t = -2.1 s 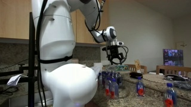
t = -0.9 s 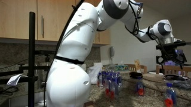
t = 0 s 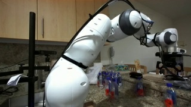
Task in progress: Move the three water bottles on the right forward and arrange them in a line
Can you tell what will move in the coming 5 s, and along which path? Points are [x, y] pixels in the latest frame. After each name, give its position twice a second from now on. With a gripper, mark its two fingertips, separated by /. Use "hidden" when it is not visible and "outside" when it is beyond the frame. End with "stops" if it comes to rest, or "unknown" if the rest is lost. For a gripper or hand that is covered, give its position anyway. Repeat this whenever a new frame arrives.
Fiji water bottle with blue cap: [170, 97] [170, 97] [170, 96] [169, 96] [158, 93] [144, 90] [130, 86] [120, 93] [120, 94] [120, 92] [119, 92]
gripper: [177, 77]/[162, 74] [178, 83]/[163, 80] [176, 89]/[164, 86] [173, 89]/[166, 87] [170, 85]/[164, 84] [152, 76]/[148, 75] [131, 78]/[128, 77] [120, 85]/[117, 85] [121, 85]/[119, 84] stops

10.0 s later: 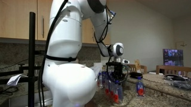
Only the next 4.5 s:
gripper: [119, 85]/[116, 84] [119, 85]/[116, 84] [120, 85]/[117, 84] [120, 85]/[117, 84] [120, 85]/[117, 84] [120, 85]/[117, 84] [120, 85]/[117, 84] [120, 85]/[117, 84] [122, 85]/[116, 83] [124, 80]/[116, 78]

